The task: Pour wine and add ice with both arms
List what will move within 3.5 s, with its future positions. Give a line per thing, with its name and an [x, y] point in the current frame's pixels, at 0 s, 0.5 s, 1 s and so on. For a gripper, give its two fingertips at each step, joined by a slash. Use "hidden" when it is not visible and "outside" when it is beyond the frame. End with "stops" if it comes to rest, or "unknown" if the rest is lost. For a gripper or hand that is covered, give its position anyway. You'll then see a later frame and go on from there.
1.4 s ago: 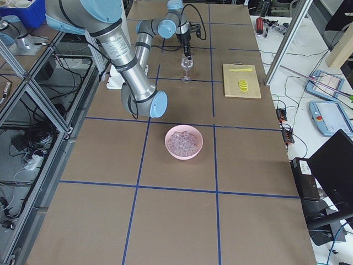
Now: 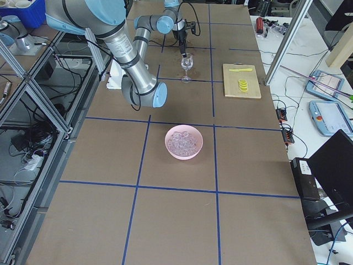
robot's right gripper: [185, 51]/[185, 58] [187, 50]/[186, 58] [191, 55]/[192, 64] [198, 71]/[201, 80] [201, 100]/[207, 111] [192, 134]/[199, 149] [178, 167]/[183, 185] [173, 168]/[175, 188]

